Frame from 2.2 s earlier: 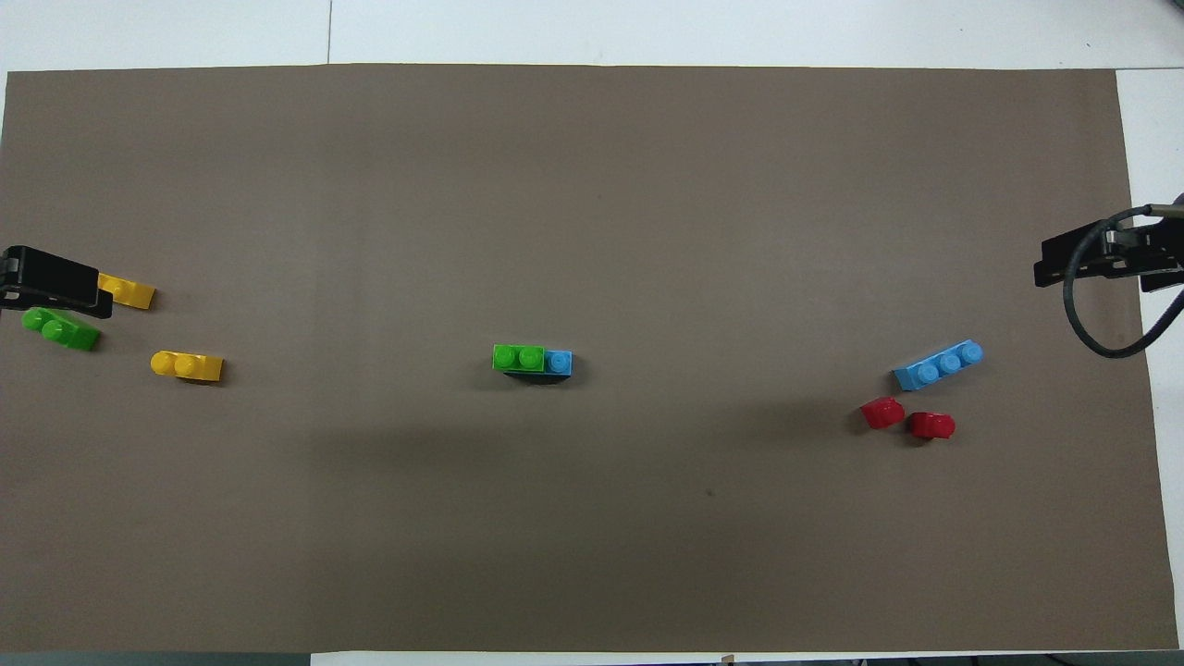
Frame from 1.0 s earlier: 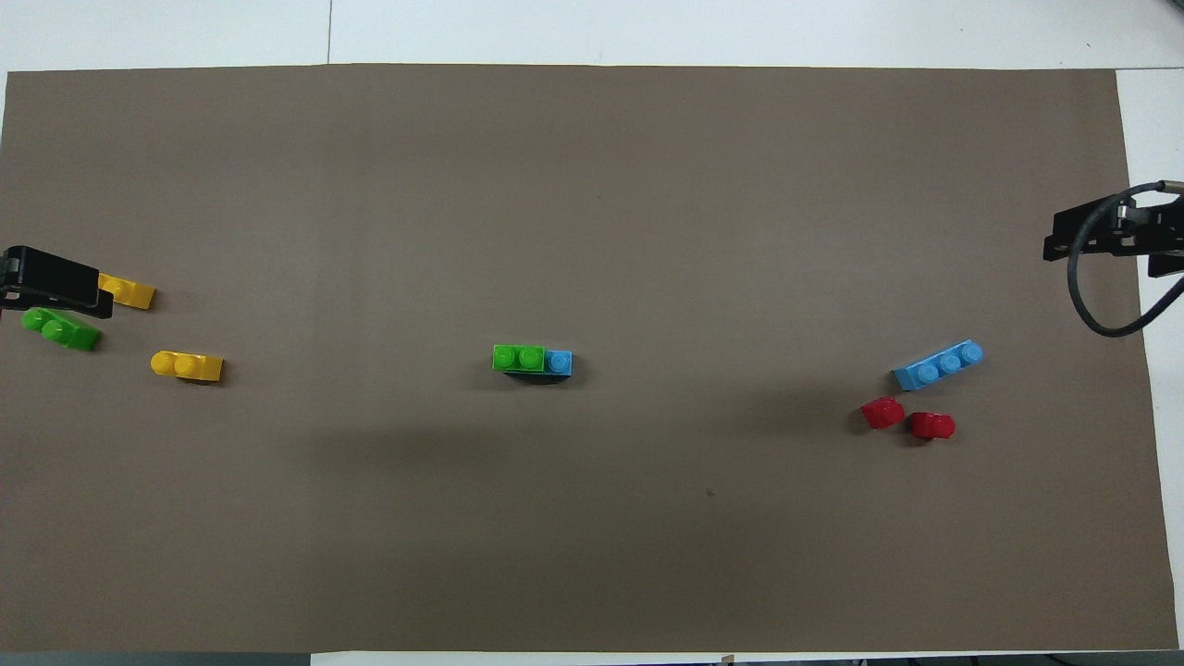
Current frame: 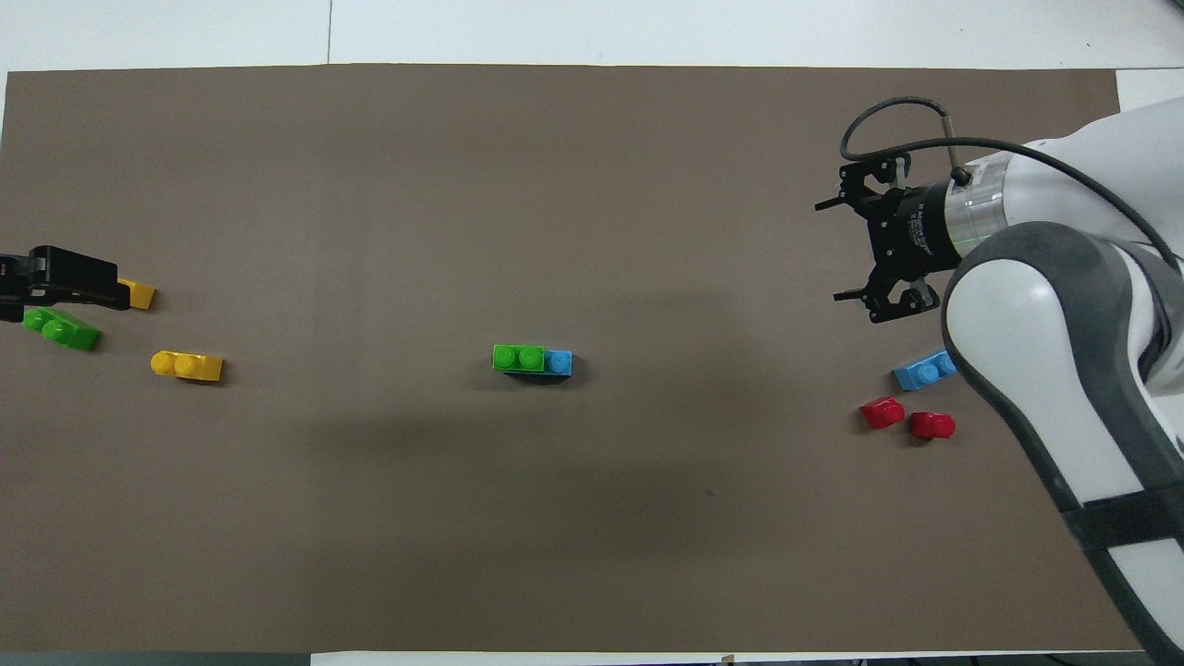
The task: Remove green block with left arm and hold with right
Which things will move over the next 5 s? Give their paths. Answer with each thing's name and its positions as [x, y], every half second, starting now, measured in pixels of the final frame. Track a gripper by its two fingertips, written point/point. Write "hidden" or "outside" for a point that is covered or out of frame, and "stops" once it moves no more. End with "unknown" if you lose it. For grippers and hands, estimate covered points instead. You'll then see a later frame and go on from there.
robot's left gripper: [122, 300]/[21, 316] [204, 283]/[110, 321] [283, 283]/[205, 342] [380, 287]/[341, 365] [425, 295]/[412, 375] [478, 311]/[474, 386] [493, 324]/[494, 396] [496, 327]/[501, 398] [500, 324]/[507, 393] [515, 320]/[523, 387] [523, 327]/[528, 379]
robot's right gripper: [794, 298]/[783, 217] [713, 319]/[704, 243] [643, 335]/[639, 265] [586, 355]/[584, 287] [556, 384]/[555, 317] [563, 383]/[564, 317] [563, 381]/[564, 327] [567, 360]/[568, 336] stops

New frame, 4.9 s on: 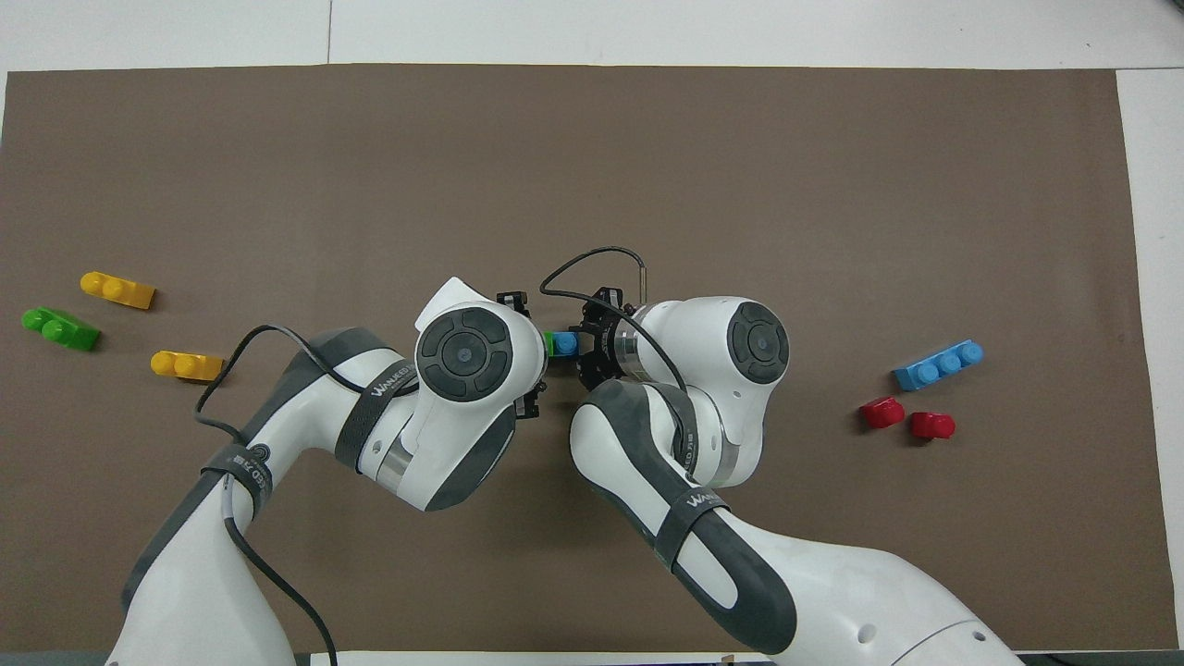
green block: [527, 344] [523, 345] [465, 333] [369, 313] [276, 298] [218, 284] [189, 253] [196, 250] stops
long blue block: [542, 346] [543, 344] [564, 318] [678, 294] [844, 290] [878, 302] [855, 303] stops
robot's left gripper: [523, 323]/[529, 384] [524, 331]/[526, 356] [477, 324]/[478, 351] [360, 292]/[354, 319] [245, 281]/[234, 306] [196, 249]/[184, 272] [189, 236]/[178, 258] [198, 233]/[185, 254] [205, 211]/[171, 266] [194, 184]/[151, 241] [162, 218]/[84, 257]
robot's right gripper: [573, 355]/[575, 331] [574, 354]/[575, 330] [581, 340]/[583, 316] [702, 290]/[700, 265] [908, 300]/[903, 275] [894, 303]/[890, 280] [886, 313]/[876, 265] [964, 306]/[931, 234] [1086, 299]/[1005, 249] [1180, 292]/[1075, 286] [1180, 298]/[1074, 295]

